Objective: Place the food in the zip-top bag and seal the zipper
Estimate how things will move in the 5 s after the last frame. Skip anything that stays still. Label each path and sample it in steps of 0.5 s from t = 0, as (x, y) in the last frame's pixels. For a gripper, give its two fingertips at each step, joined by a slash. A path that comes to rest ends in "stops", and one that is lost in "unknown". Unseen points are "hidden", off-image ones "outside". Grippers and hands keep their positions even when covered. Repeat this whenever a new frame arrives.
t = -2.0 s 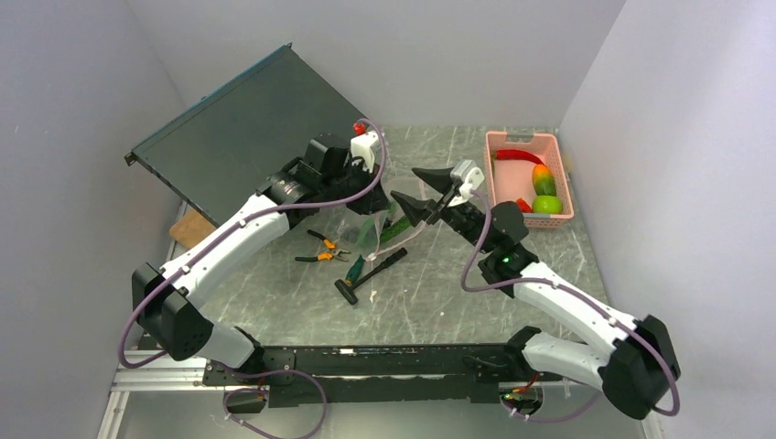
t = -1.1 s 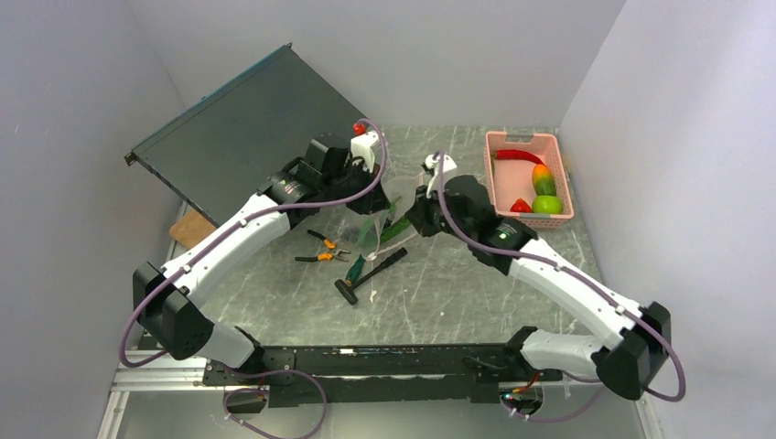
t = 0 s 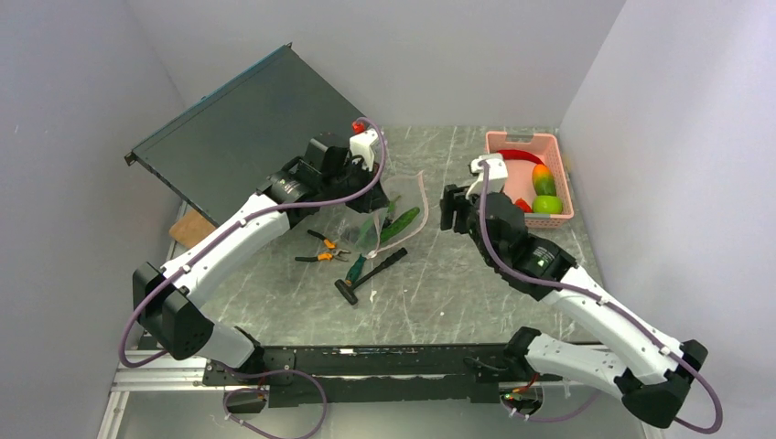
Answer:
red-orange fruit: (521, 207) hidden (521, 207) (518, 208) (518, 208) (514, 207) (509, 205) (502, 203) (472, 195) (441, 186) (404, 189)
robot's left gripper: (388, 202)/(388, 202) (389, 203)/(389, 203) (389, 203)/(389, 203) (390, 204)/(390, 204) (390, 204)/(390, 204) (391, 205)/(391, 205) (391, 206)/(391, 206) (391, 206)/(391, 206) (390, 205)/(390, 205) (377, 193)/(377, 193) (374, 190)/(374, 190)
robot's right gripper: (443, 199)/(471, 195) (502, 188)/(527, 204) (509, 184)/(536, 199) (506, 199)/(533, 211) (508, 205)/(532, 215) (507, 209)/(524, 216) (514, 185)/(531, 195) (495, 194)/(513, 203) (446, 186)/(465, 188) (431, 186)/(450, 183) (391, 186)/(410, 176)

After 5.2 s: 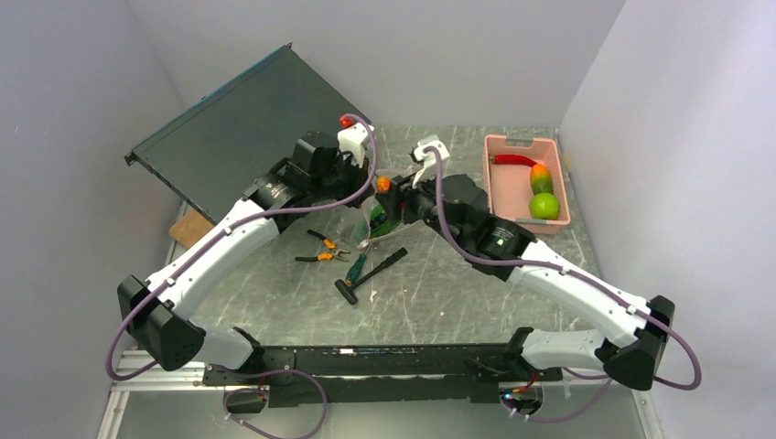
red-orange fruit: (386, 190) (387, 206) (367, 231) (368, 233) (371, 236) (373, 239) stops
green cucumber: (389, 222) (387, 220) (388, 218) (393, 219) (397, 220) (399, 222) (400, 223) stops
robot's left gripper: (374, 190)/(374, 190) (372, 190)/(372, 190) (373, 191)/(373, 191) (375, 193)/(375, 193) (378, 196)/(378, 196) (380, 200)/(380, 200) (381, 202)/(381, 202) (384, 203)/(384, 203) (386, 208)/(386, 208) stops
robot's right gripper: (379, 192)/(399, 182) (371, 191)/(395, 183) (373, 191)/(401, 184) (388, 186)/(418, 180) (469, 173)/(501, 181) (494, 190)/(520, 203) (499, 197)/(515, 208) (490, 196)/(503, 205) (491, 205)/(503, 210) (506, 205)/(510, 206) (488, 202)/(498, 206)

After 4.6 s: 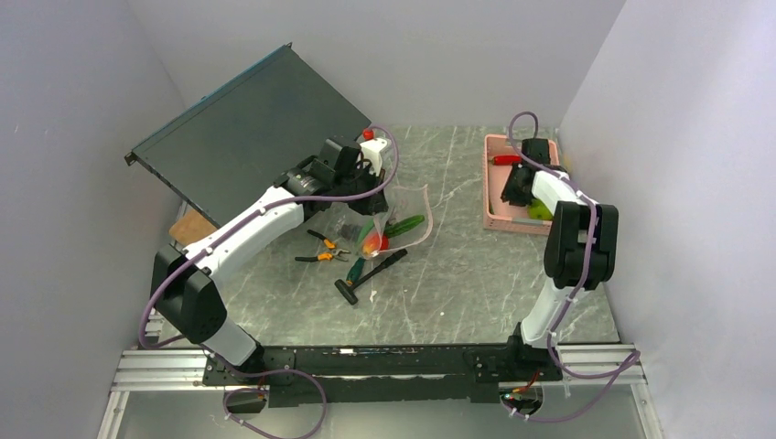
long green chili: hidden (496, 186) (499, 184) (499, 166) (446, 169) (401, 176) (399, 177) (395, 215) stops
robot's right gripper: (504, 200)/(510, 203) (487, 203)/(499, 207) (498, 205)/(502, 206) (502, 178)/(506, 179) (442, 200)/(445, 199) (401, 202)/(403, 199) (401, 191)/(405, 189) (401, 194)/(410, 188) (446, 190)/(469, 185) (507, 194)/(528, 205) (515, 185)/(536, 199)

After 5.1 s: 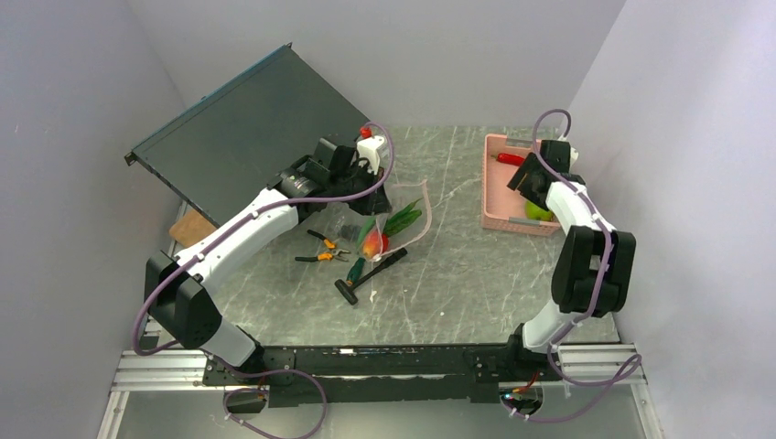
green apple: (540, 207) (540, 207) (538, 207) (533, 205) (531, 205) (534, 205) (507, 192) (480, 179) (428, 203) (403, 217) (395, 220)
robot's right gripper: (514, 188)/(536, 201) (527, 190)/(551, 200) (530, 197)/(553, 206) (528, 195)/(543, 200) (524, 184)/(547, 193) (521, 203)/(545, 211) (512, 185)/(531, 191) (471, 186)/(490, 188) (430, 211)/(444, 203) (395, 236)/(410, 228) (391, 223)/(410, 217)

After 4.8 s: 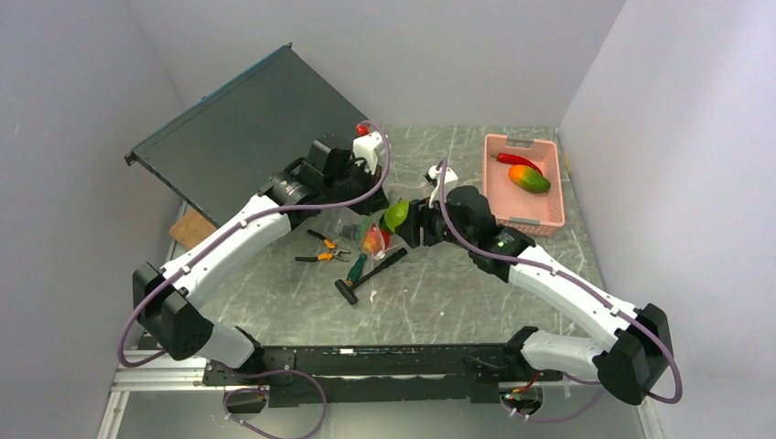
green apple: (399, 217) (390, 223) (385, 226) (384, 226) (386, 227) (387, 228) (387, 228) (386, 226) (391, 216) (397, 209) (399, 208)
red chili pepper: (520, 161) (520, 161) (520, 161) hidden (520, 161) (520, 161) hidden hidden hidden (515, 167) (516, 177)
robot's right gripper: (398, 228)/(416, 221) (388, 219)/(413, 210) (421, 199)/(451, 193) (487, 175)/(518, 188) (510, 164)/(522, 184) (509, 141)/(512, 157) (506, 157)/(506, 172) (507, 155)/(507, 170) (507, 155)/(507, 164) (504, 161)/(504, 168) (506, 171)/(507, 178)

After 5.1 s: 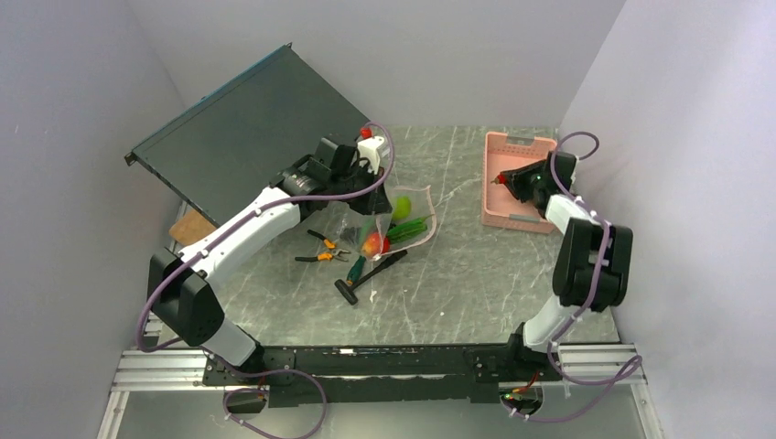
clear zip-top bag: (388, 222) (388, 222) (388, 222) (387, 222) (386, 222) (385, 222) (386, 221) (387, 221) (387, 221) (389, 221) (430, 222)
red-orange fruit: (377, 244) (377, 244) (377, 244) (376, 243) (376, 244) (375, 243) (373, 243) (372, 243) (370, 242) (375, 242) (435, 251)
red chili pepper: (517, 181) (458, 183) (415, 215) (399, 237) (399, 223) (388, 227) (385, 228) (384, 228) (383, 230) (387, 230) hidden
robot's left gripper: (390, 209)/(390, 209) (390, 209)/(390, 209) (390, 209)/(390, 209) (387, 206)/(387, 206) (390, 207)/(390, 207) (391, 207)/(391, 207) (390, 206)/(390, 206) (389, 206)/(389, 206) (388, 204)/(388, 204) (389, 205)/(389, 205) (428, 207)/(428, 207)
robot's right gripper: (502, 174)/(504, 180) (468, 178)/(472, 181) (419, 244)/(420, 241) (399, 265)/(401, 266) (398, 231)/(400, 236) (389, 211)/(397, 224) (411, 202)/(427, 208) (421, 196)/(438, 196) (421, 226)/(431, 225) (427, 215)/(428, 215) (435, 171)/(435, 171)

